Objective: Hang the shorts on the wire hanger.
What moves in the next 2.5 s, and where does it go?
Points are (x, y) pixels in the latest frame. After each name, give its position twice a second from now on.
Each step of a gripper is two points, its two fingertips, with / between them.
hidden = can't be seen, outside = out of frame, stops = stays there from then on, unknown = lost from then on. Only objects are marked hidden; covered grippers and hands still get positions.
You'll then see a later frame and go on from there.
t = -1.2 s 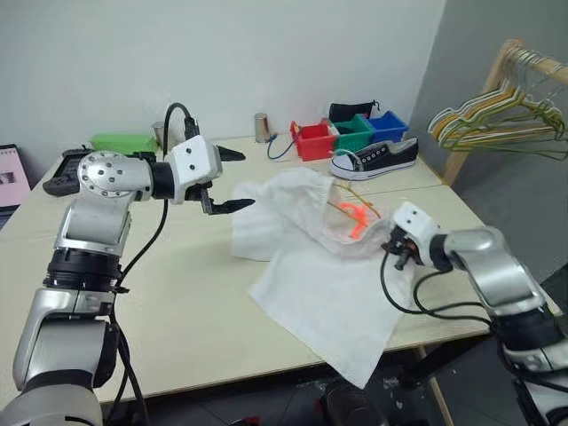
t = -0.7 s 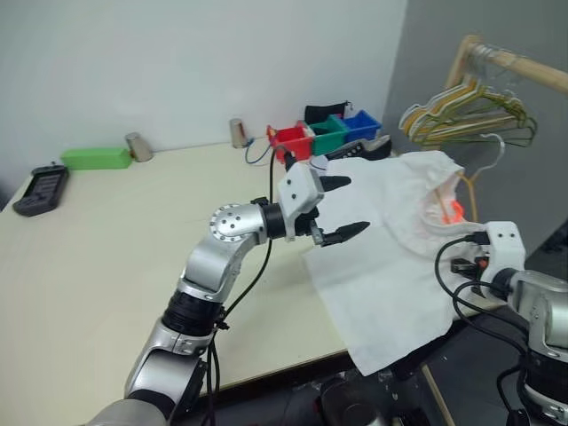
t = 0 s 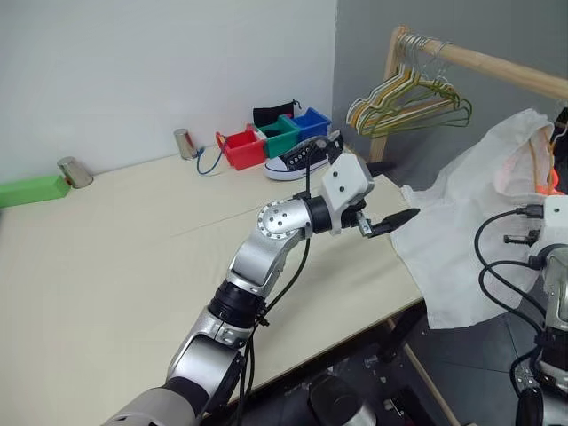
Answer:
white shorts: (479, 224) (504, 218) (501, 218) (496, 223) (495, 233) (497, 236)
orange wire hanger with clips: (548, 170) (566, 162) (556, 160) (553, 168) (557, 180) (555, 189)
left gripper: (396, 164)/(420, 210) (393, 162)/(418, 207) (390, 161)/(415, 205) (383, 162)/(409, 204) (359, 166)/(386, 203) (301, 169)/(332, 196)
right gripper: (556, 187)/(548, 191) outside (566, 173)/(560, 176) (562, 175)/(548, 176) (558, 165)/(515, 159) (525, 145)/(464, 135)

